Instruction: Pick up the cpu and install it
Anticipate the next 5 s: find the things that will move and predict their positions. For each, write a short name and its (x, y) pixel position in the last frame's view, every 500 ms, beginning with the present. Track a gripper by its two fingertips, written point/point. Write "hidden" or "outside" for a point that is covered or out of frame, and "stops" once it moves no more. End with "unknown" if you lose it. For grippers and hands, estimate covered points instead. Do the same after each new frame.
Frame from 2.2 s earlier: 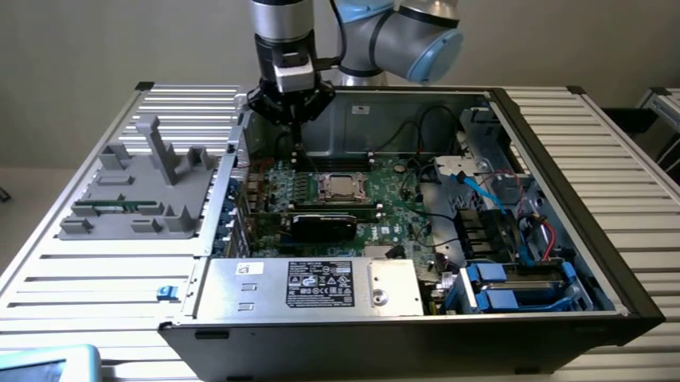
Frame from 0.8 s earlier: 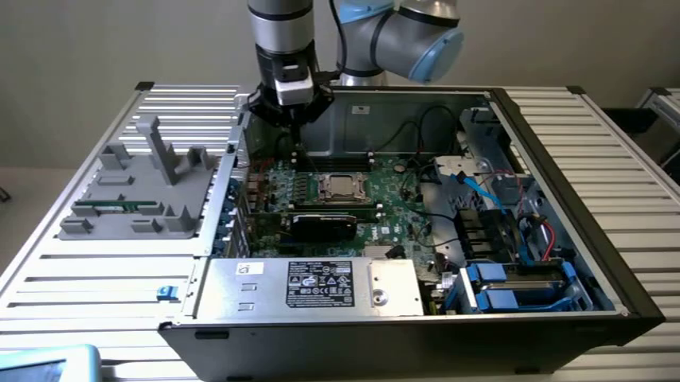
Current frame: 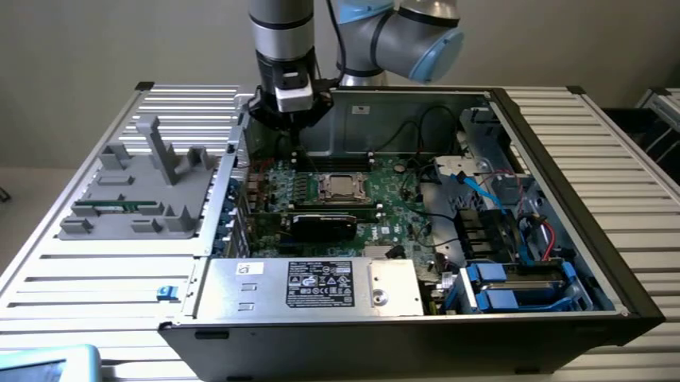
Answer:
metal CPU socket lever: (309, 160) (309, 160) (309, 160) (309, 160) (310, 160) (312, 159) (318, 158) (324, 159) (331, 161) stops
gripper: (295, 143)/(296, 143) (295, 146)/(296, 146) (295, 148)/(296, 148) (295, 150)/(296, 150) (298, 149)/(299, 149) (304, 149)/(305, 149) (312, 148)/(313, 148) (319, 148)/(320, 148) stops

